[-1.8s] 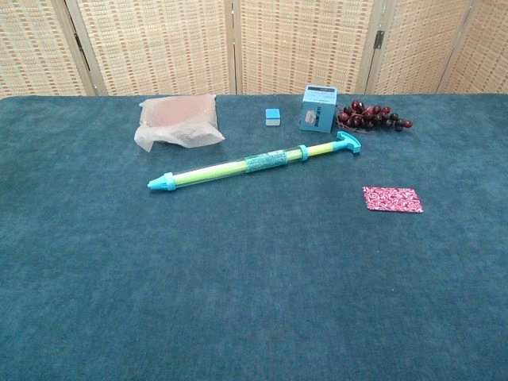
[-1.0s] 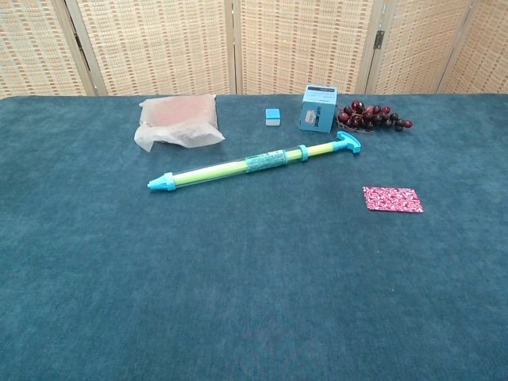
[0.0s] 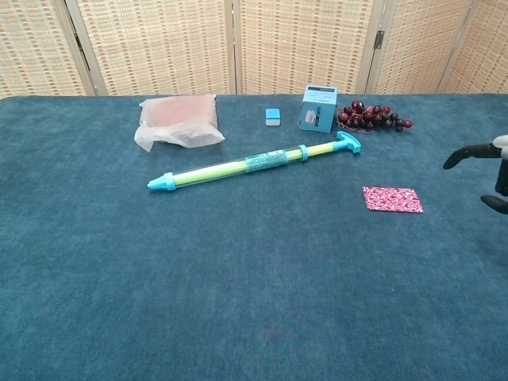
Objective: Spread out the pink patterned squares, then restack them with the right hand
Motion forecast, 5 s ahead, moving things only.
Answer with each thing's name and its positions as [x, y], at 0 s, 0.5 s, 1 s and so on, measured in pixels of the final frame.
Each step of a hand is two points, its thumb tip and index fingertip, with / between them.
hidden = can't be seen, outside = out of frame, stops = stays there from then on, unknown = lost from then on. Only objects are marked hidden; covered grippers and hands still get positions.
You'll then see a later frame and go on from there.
pink patterned card: [393, 199] [393, 199] [396, 203] [403, 217] [408, 228] [413, 237] [418, 246] stops
pink patterned card: [393, 199] [393, 199] [395, 201] [398, 207] [401, 210] [401, 210] [401, 210] [403, 211] [425, 214] [441, 216] [447, 219]
five-fingered robot hand: [482, 198]/[445, 167] [430, 205]/[398, 183] [429, 218]/[396, 198] [437, 238]/[401, 215] [442, 244]/[404, 222] [447, 247]/[407, 225] [449, 249]/[409, 224] [440, 231]/[404, 209] [457, 237]/[421, 215] [479, 246]/[438, 221] [500, 253]/[459, 227]

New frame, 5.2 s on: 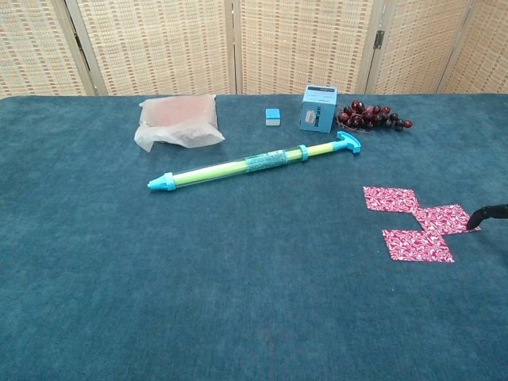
pink patterned card: [446, 220] [445, 221] [450, 221] [467, 222] stops
pink patterned card: [392, 199] [392, 199] [392, 199] [392, 199] [392, 199] [392, 199] [392, 199] [390, 198] [392, 199] [395, 198] [401, 213]
five-fingered robot hand: [506, 255]/[468, 229] [495, 240]/[455, 214] [477, 243]/[438, 219] [494, 236]/[455, 211] [446, 225]/[411, 167] [420, 208]/[399, 174] [408, 214]/[390, 183] [402, 212]/[389, 186] [405, 213]/[391, 187] [408, 210]/[394, 185] [419, 227]/[399, 198]

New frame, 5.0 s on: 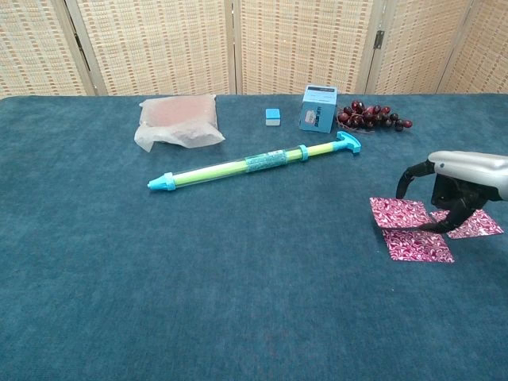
pink patterned card: [401, 213] [417, 238] [415, 241] [415, 241] stops
five-fingered robot hand: [419, 227]/[399, 198] [438, 252]/[413, 221] [435, 255]/[410, 224] [438, 253]/[410, 218] [458, 237]/[424, 191] [506, 198]/[475, 148] [506, 205]/[496, 154] [502, 226]/[476, 177] [493, 238]/[462, 196] [484, 239]/[458, 205] [484, 239]/[463, 209]

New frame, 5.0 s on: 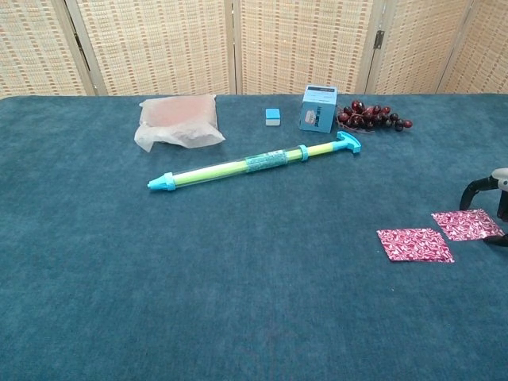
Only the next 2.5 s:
pink patterned card: [468, 225] [468, 221] [428, 229] [412, 241] [410, 246] [410, 246]
five-fingered robot hand: [484, 239]/[463, 210] [485, 235]/[463, 206] [446, 243]/[424, 212] [436, 251]/[412, 217] [448, 246]/[422, 207] outside

